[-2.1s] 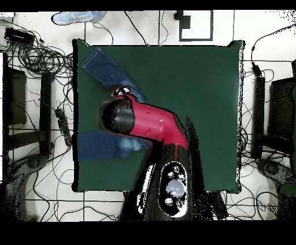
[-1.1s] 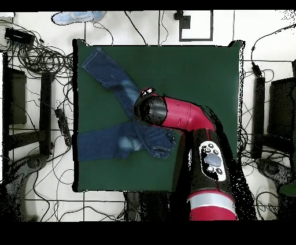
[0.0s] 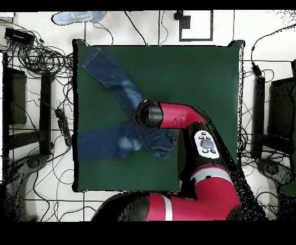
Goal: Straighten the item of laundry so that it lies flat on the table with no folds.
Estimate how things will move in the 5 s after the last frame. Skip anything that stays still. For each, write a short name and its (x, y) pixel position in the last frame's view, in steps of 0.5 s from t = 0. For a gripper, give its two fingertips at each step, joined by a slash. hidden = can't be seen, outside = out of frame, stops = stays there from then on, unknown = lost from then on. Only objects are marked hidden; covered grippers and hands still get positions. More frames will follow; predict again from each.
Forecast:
gripper: (149, 106)/(155, 112) (157, 107)/(164, 113) (157, 107)/(164, 112) (156, 110)/(163, 115) (157, 111)/(164, 117) (157, 111)/(164, 117) (156, 113)/(163, 119) (156, 119)/(163, 125) (157, 121)/(164, 127) (159, 119)/(165, 124) (159, 118)/(165, 124)

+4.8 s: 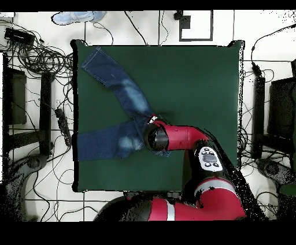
blue denim jeans: (123, 116) (123, 116) (125, 116) (125, 116) (125, 114) (126, 110) (127, 105) (128, 99) (133, 92) (137, 89) (139, 88)
gripper: (159, 118)/(165, 124) (159, 118)/(165, 124) (163, 118)/(164, 119) (163, 118)/(163, 119) (163, 118)/(163, 118) (162, 115)/(162, 115) (159, 104)/(160, 104) (161, 96)/(161, 96) (167, 85)/(167, 85) (172, 75)/(175, 78) (179, 65)/(188, 74)

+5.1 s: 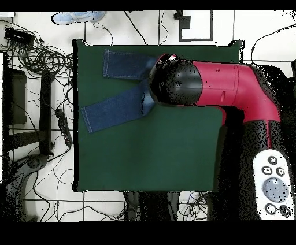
gripper: (179, 63)/(188, 72) (179, 60)/(188, 69) (173, 60)/(183, 67) (160, 65)/(168, 72) (143, 71)/(151, 77) (126, 76)/(135, 81) (119, 73)/(128, 78) (121, 65)/(129, 70) (121, 63)/(129, 68) (115, 65)/(123, 69) (114, 65)/(122, 69)

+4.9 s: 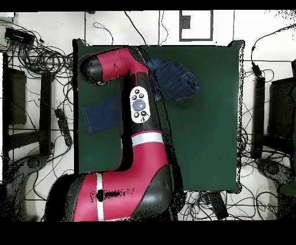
blue denim jeans: (139, 87) (139, 87) (139, 87) (139, 88) (139, 88) (139, 88) (139, 86) (139, 85) (140, 86) (140, 89) (142, 93)
gripper: (114, 65)/(122, 70) (114, 64)/(122, 68) (116, 67)/(124, 71) (116, 66)/(124, 70) (120, 68)/(120, 68) (120, 68)/(120, 68) (120, 63)/(120, 63) (119, 56)/(119, 56) (124, 61)/(124, 61) (127, 76)/(127, 76) (134, 94)/(134, 94)

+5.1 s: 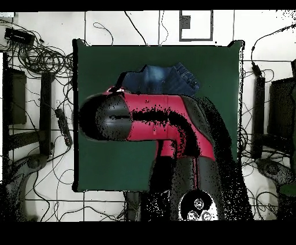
blue denim jeans: (142, 94) (144, 98) (144, 101) (143, 103) (146, 105) (146, 107) (145, 109) (144, 111) (143, 113) (142, 113) (141, 114)
gripper: (137, 99)/(137, 99) (150, 116)/(150, 116) (146, 126)/(146, 126) (142, 134)/(142, 134) (161, 136)/(161, 136) (163, 147)/(163, 147) (150, 164)/(150, 164) (142, 173)/(142, 173) (136, 175)/(136, 175) (126, 175)/(126, 175) (116, 179)/(116, 179)

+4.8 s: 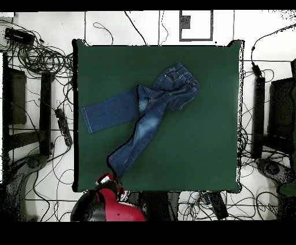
gripper: (119, 177)/(119, 177) (117, 183)/(117, 183) (115, 187)/(118, 192) (111, 191)/(117, 199) (112, 188)/(117, 197) (118, 161)/(123, 170) (125, 125)/(131, 134) (138, 99)/(144, 108) (149, 79)/(154, 88) (157, 65)/(162, 73) (161, 63)/(166, 70)

